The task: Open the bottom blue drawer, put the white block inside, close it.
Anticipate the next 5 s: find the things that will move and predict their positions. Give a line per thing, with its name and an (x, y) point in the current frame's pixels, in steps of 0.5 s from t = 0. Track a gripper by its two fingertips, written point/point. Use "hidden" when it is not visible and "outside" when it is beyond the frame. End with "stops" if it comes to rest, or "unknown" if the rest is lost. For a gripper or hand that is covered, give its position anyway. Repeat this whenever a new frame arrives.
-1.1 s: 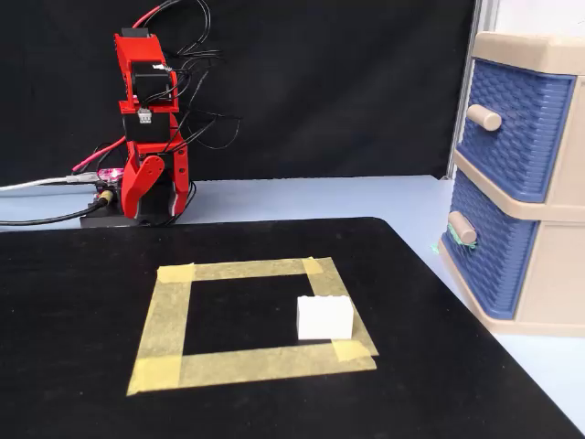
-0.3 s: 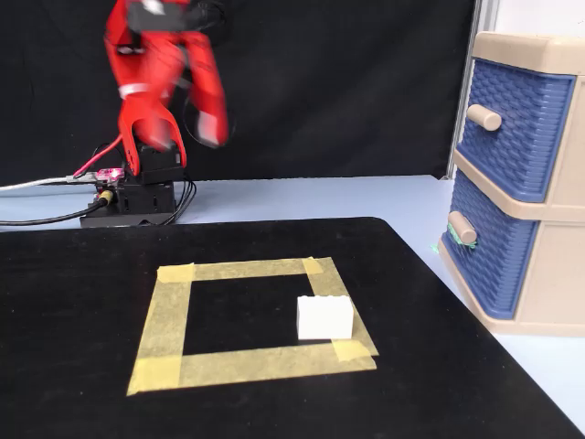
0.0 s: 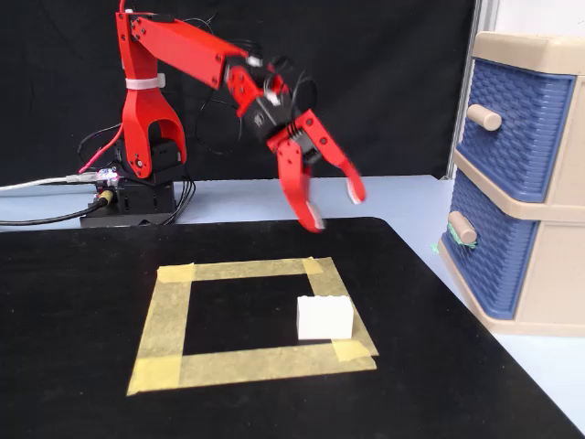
white block: (324, 317) (324, 317) (324, 317) (324, 317) (324, 317) (324, 317) (324, 317) (324, 317) (324, 317) (324, 316) (337, 285)
blue drawer with green-marked handle: (530, 241) (530, 241) (530, 241) (515, 240) (454, 236) stops
red robot gripper: (318, 230)/(360, 200) (391, 242)/(417, 200) (443, 251)/(459, 210) (443, 252)/(457, 220) (354, 234)/(374, 208) (307, 192)/(342, 173) (327, 215)/(334, 210) (314, 281)/(319, 268) (324, 316)/(325, 300) (322, 338)/(324, 317) (337, 298)/(338, 283)

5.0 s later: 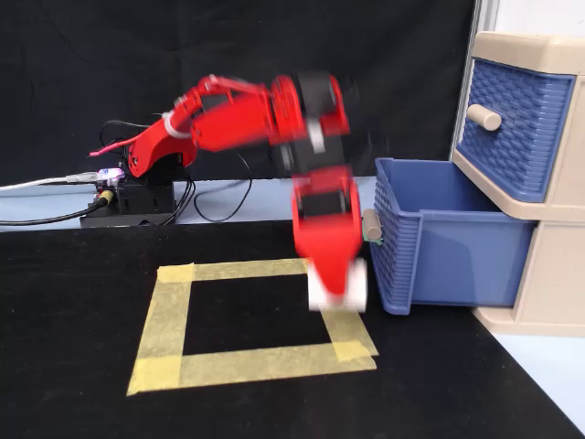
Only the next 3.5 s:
white block: (337, 285) (416, 106) (426, 170) hidden hidden hidden hidden hidden
blue drawer with green-marked handle: (454, 236) (454, 236) (454, 236) (454, 236) (477, 238) (530, 241) stops
red robot gripper: (337, 298)/(338, 283) (399, 123)/(432, 95) (408, 185)/(444, 163) (351, 120)/(402, 93) (343, 216)/(399, 211) (408, 233)/(463, 214) (177, 189)/(234, 186) (129, 209)/(178, 207)

